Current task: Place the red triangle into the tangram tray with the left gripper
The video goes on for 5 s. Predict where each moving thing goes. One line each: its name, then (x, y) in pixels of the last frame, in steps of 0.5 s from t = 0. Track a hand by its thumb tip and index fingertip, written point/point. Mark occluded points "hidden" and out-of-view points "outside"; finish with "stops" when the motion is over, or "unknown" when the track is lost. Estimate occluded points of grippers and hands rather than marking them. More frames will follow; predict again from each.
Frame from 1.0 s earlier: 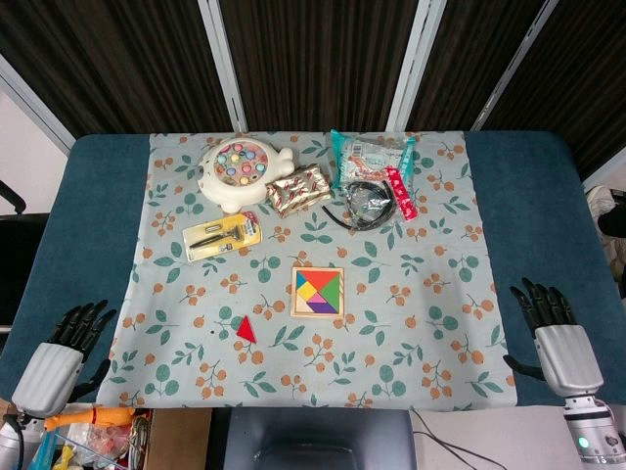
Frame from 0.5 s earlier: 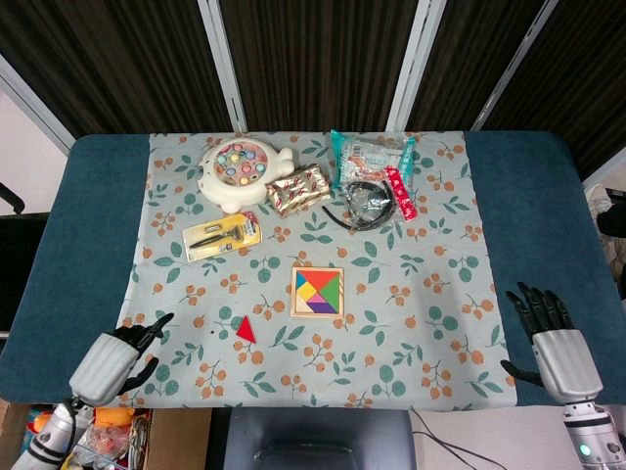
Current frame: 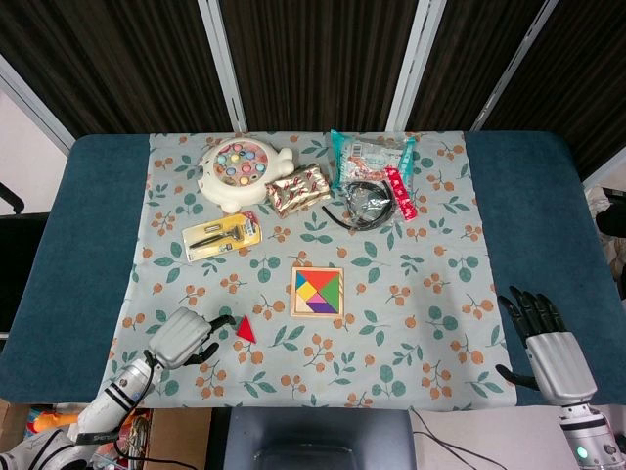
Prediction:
red triangle piece: (246, 331) (246, 331) (246, 331) (246, 331) (245, 330) (262, 316) (285, 305) (298, 304) (303, 305) stops
left robot hand: (216, 345)/(235, 323) (234, 341)/(251, 320) (241, 341)/(257, 320) (241, 342)/(254, 322) (240, 339)/(249, 323) (258, 325)/(266, 308) (282, 314)/(288, 297) (295, 313)/(301, 296) (300, 313)/(305, 296) stops
right robot hand: (497, 366)/(499, 297) (495, 370)/(497, 299) (495, 371)/(496, 301) (496, 371)/(497, 301) (494, 372)/(495, 301) (492, 374)/(491, 304) (495, 377)/(493, 305) (499, 380)/(498, 307) stops

